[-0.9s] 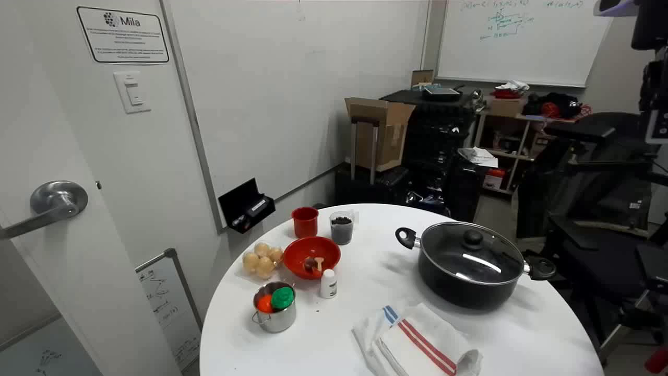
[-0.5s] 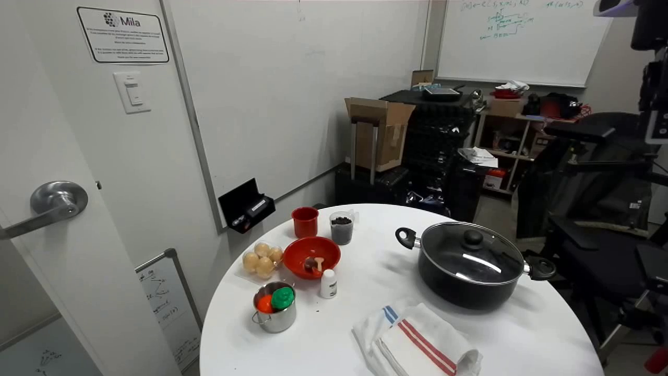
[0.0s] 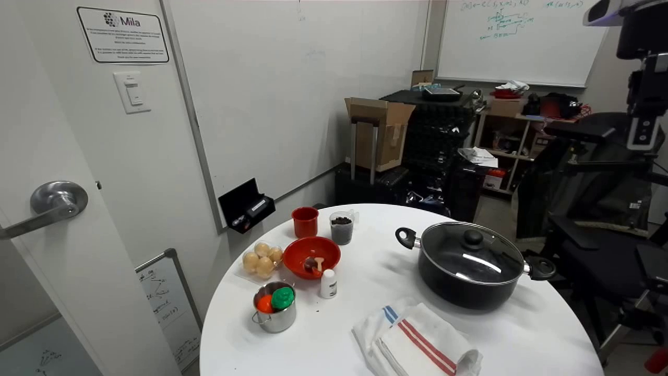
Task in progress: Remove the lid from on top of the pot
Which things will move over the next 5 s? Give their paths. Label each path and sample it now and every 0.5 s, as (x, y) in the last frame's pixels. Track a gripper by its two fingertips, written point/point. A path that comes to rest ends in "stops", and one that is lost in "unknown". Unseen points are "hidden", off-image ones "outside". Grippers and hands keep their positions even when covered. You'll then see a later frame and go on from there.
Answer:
gripper: (631, 144)/(635, 150) (580, 160)/(563, 167) (536, 182)/(505, 190) (513, 205)/(478, 213) (510, 226)/(472, 230) (509, 233)/(471, 234) (501, 236)/(464, 236) (494, 237)/(458, 237) (482, 238)/(461, 237) stops

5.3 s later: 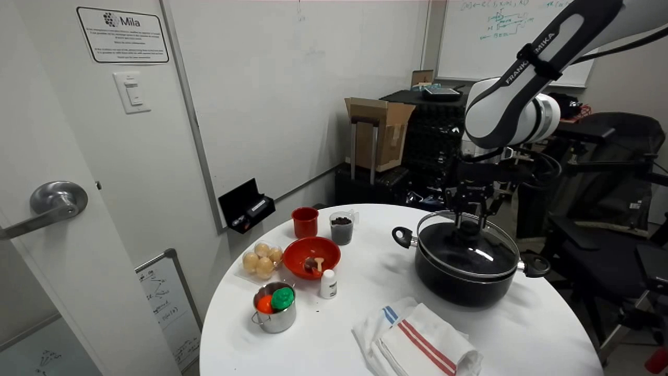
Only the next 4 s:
glass lid with black knob: (468, 242) (458, 234) (446, 233) (434, 243) (425, 270) (415, 296) (405, 316) (398, 323) (397, 325)
gripper: (479, 229)/(460, 227) (468, 217)/(449, 218) (456, 213)/(438, 218) (437, 215)/(421, 223) (422, 238)/(410, 250) (415, 269)/(408, 285) (402, 288)/(398, 305) (393, 295)/(389, 312) (392, 297)/(387, 313)

